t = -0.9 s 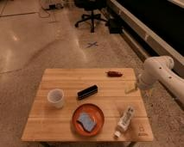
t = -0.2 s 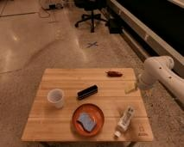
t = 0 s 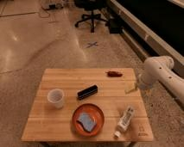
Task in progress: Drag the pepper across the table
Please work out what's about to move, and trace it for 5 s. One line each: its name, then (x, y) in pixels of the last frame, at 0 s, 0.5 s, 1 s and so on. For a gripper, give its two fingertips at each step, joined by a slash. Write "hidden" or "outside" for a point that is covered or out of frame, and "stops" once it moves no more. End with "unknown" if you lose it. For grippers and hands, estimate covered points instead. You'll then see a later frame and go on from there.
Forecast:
dark red pepper: (114, 74) (114, 74) (114, 74) (114, 74) (114, 74) (114, 74) (114, 74) (114, 74) (114, 74) (114, 75) (111, 77)
robot's right gripper: (144, 94)/(124, 93) (144, 94)/(124, 93) (144, 94)/(124, 93) (144, 94)/(124, 93) (141, 91)/(122, 91) (129, 81)/(113, 85) (121, 75)/(107, 80) (115, 72)/(103, 79) (112, 70)/(102, 78) (112, 71)/(102, 79) (110, 75)/(105, 78)

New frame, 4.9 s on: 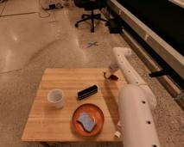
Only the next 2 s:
dark red pepper: (111, 77) (108, 78) (104, 79) (100, 81) (96, 82)
robot's right gripper: (111, 74)/(104, 79) (106, 76)/(105, 77) (103, 78)/(103, 78) (98, 79)/(98, 79) (94, 80)/(93, 81)

